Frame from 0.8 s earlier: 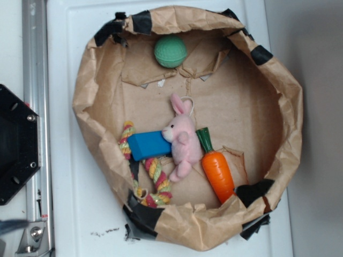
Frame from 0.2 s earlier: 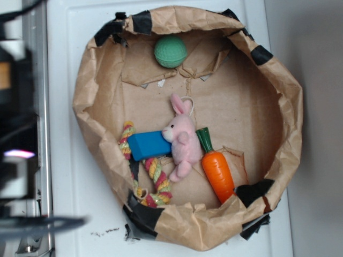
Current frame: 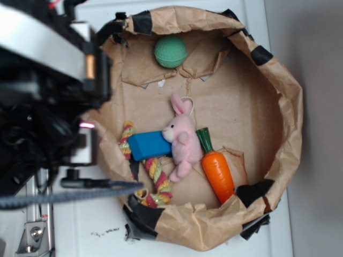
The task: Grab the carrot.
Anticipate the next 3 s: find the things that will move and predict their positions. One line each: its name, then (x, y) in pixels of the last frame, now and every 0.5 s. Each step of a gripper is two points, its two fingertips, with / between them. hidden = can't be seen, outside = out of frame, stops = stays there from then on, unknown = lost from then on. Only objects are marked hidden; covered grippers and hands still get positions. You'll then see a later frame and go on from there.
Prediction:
orange toy carrot: (216, 169) (216, 169) (216, 169) (215, 190) (214, 196) hidden (169, 82)
pink plush bunny: (183, 140) hidden (183, 140) (184, 147) (183, 145) (183, 126) (183, 122)
blue block: (150, 145) (150, 145) (150, 145) hidden hidden (141, 105) (141, 105)
robot's right gripper: (85, 85)/(76, 159) (203, 112)/(181, 165) (232, 141)/(209, 188) (223, 184)/(195, 226) (229, 183)/(209, 214) (221, 115)/(208, 154) (182, 72)/(192, 118)

